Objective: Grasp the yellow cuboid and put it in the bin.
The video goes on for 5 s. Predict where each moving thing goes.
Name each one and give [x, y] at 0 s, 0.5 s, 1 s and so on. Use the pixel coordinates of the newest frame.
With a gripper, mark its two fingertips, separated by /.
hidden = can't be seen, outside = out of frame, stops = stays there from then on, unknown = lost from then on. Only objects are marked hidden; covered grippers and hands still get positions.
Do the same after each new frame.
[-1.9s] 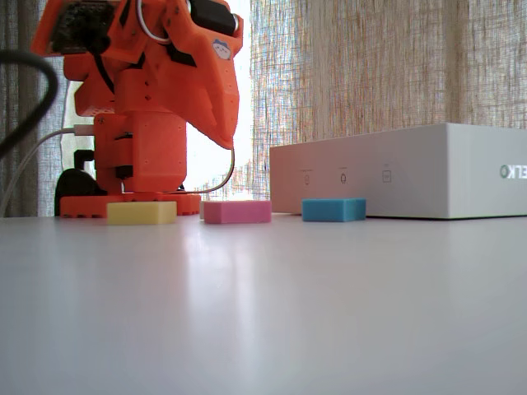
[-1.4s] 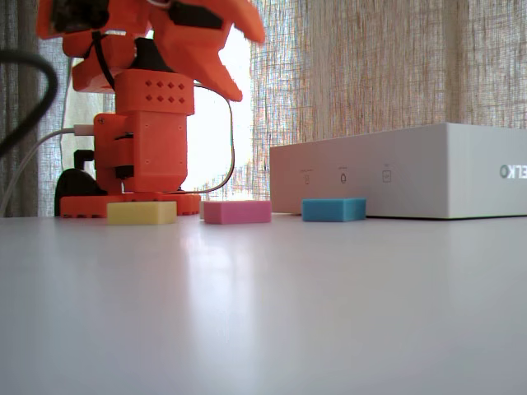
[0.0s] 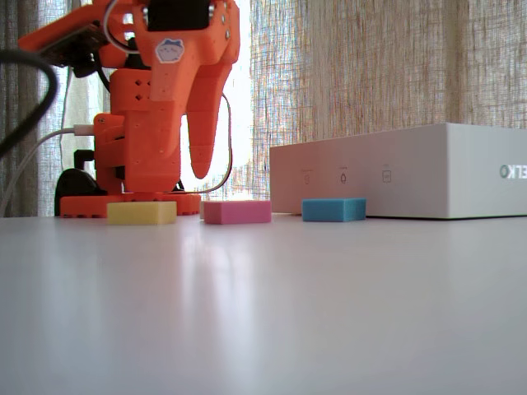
yellow cuboid: [142, 213] [142, 213] [142, 213] [143, 213] [171, 194] [304, 103] [436, 12] hidden hidden hidden hidden
orange robot gripper: [163, 157]/[200, 177] [124, 202]/[169, 202] [116, 223]/[162, 214] [130, 225]/[161, 216] [171, 203]/[183, 199] [310, 101]/[303, 115] [450, 0]/[423, 30] outside outside [236, 98]/[232, 99] [218, 150]/[215, 149]

